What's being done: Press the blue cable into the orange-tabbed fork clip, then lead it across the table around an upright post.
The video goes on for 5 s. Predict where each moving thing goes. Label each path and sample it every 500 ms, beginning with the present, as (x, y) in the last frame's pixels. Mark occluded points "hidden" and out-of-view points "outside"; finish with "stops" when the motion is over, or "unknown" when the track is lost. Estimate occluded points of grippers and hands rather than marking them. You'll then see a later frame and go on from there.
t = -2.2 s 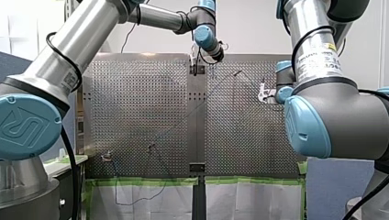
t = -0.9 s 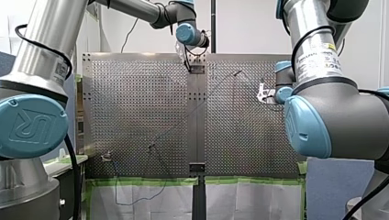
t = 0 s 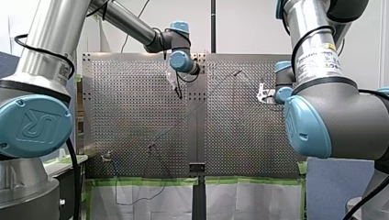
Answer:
blue cable: (170, 131) (170, 131) (172, 130) (173, 129) (173, 129) (174, 128) (175, 126) (178, 126) stops
robot's left gripper: (196, 69) (190, 86) (182, 102) (176, 102) (164, 113) (165, 115) (171, 111) (183, 116) (197, 127) (201, 130) (205, 120)
robot's right gripper: (275, 98) (273, 99) (273, 108) (273, 112) (273, 112) (273, 114) (277, 126) stops

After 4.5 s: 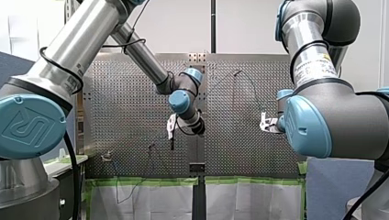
blue cable: (181, 128) (180, 126) (179, 124) (178, 123) (178, 122) (178, 122) (178, 122) (178, 122) (179, 122) (179, 122) (181, 120)
robot's left gripper: (201, 130) (205, 120) (210, 100) (212, 95) (224, 79) (222, 64) (224, 58) (223, 72) (220, 85) (217, 83) (216, 84)
robot's right gripper: (279, 128) (278, 128) (278, 128) (279, 128) (280, 129) (280, 129) (280, 129) (281, 129) (281, 129) (282, 129) (287, 132)

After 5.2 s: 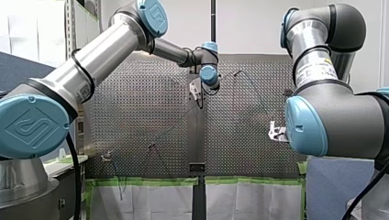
blue cable: (182, 119) (185, 120) (188, 121) (192, 124) (194, 126) stops
robot's left gripper: (215, 85) (212, 85) (210, 85) (210, 84) (210, 85) (206, 89) (201, 79) (211, 75) (222, 73) (227, 73) (227, 74)
robot's right gripper: (289, 137) (291, 141) (292, 151) (296, 156) (300, 160) stops

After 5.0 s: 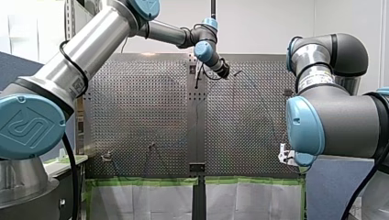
robot's left gripper: (227, 74) (222, 69) (216, 58) (210, 46) (204, 33) (197, 42) (193, 62) (189, 73) (189, 84) (183, 101) (177, 114)

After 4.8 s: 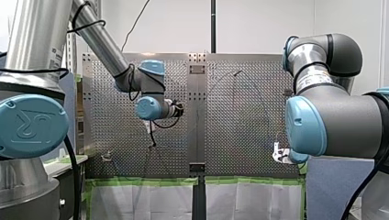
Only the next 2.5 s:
robot's left gripper: (180, 109) (176, 119) stops

